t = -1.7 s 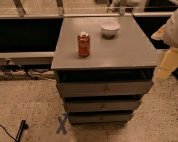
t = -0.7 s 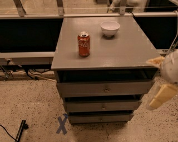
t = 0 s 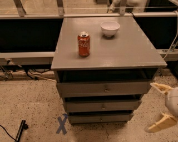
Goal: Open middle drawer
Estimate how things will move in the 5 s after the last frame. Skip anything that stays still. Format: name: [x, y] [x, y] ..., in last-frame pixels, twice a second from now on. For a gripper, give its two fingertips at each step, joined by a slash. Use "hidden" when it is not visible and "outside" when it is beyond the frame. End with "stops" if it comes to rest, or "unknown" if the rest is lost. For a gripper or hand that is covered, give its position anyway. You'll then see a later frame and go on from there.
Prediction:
robot gripper: [150, 84]/[146, 131] [152, 83]/[150, 128] [156, 84]/[154, 128] [153, 88]/[155, 130] [137, 96]/[146, 136] [128, 105]/[136, 141] [121, 108]/[127, 141] [115, 106]/[120, 137] [113, 102]/[116, 130] [111, 99]/[113, 126] [112, 97]/[113, 123]

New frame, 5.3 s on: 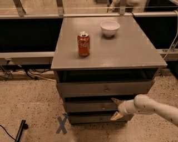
gray wooden drawer: [103, 104] [103, 105] [103, 105] [103, 105] [103, 105] [103, 105] [103, 105] [103, 105] [103, 106] [103, 110] [103, 110]
robot gripper: [111, 98]/[111, 120] [111, 106]/[111, 119] [114, 120]/[114, 122] [113, 114]/[115, 128] [116, 107]/[120, 128] [120, 99]/[126, 124] [124, 95]/[129, 120] [124, 97]/[127, 115] [126, 100]/[127, 112] [125, 107]/[126, 116] [124, 107]/[126, 117]

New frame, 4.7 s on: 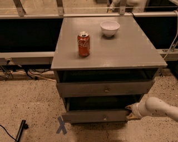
gray wooden drawer: [103, 110] [103, 110] [103, 110] [103, 110] [103, 110] [104, 112] [104, 115] [105, 116] stops
robot gripper: [125, 108]/[127, 117] [124, 107]/[125, 117] [124, 107]/[127, 120] [124, 107]/[129, 124] [123, 107]/[131, 129] [125, 113]/[131, 129] [127, 120]/[130, 129] [127, 122]/[132, 131] [126, 118]/[136, 135] [125, 114]/[140, 140] [125, 112]/[137, 134]

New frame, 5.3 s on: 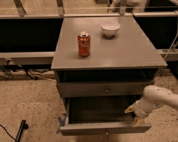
gray wooden drawer: [105, 116] [105, 116] [105, 116] [105, 116] [105, 118] [105, 120] [105, 120] [105, 120] [105, 120] [105, 120] [106, 121]
robot gripper: [125, 112]/[134, 127] [127, 112]/[130, 117] [126, 113]/[127, 115] [128, 119]/[129, 121] [129, 124]/[131, 126] [130, 126]/[132, 128] [130, 126]/[132, 128] [130, 126]/[132, 128] [130, 126]/[132, 128] [129, 124]/[132, 129] [126, 118]/[133, 130]

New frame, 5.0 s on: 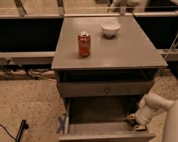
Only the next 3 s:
robot gripper: [126, 118]/[133, 130] [129, 124]/[134, 130] [132, 125]/[133, 127] [138, 123]/[140, 125] [140, 122]/[141, 125] [139, 120]/[142, 127] [137, 114]/[146, 134]

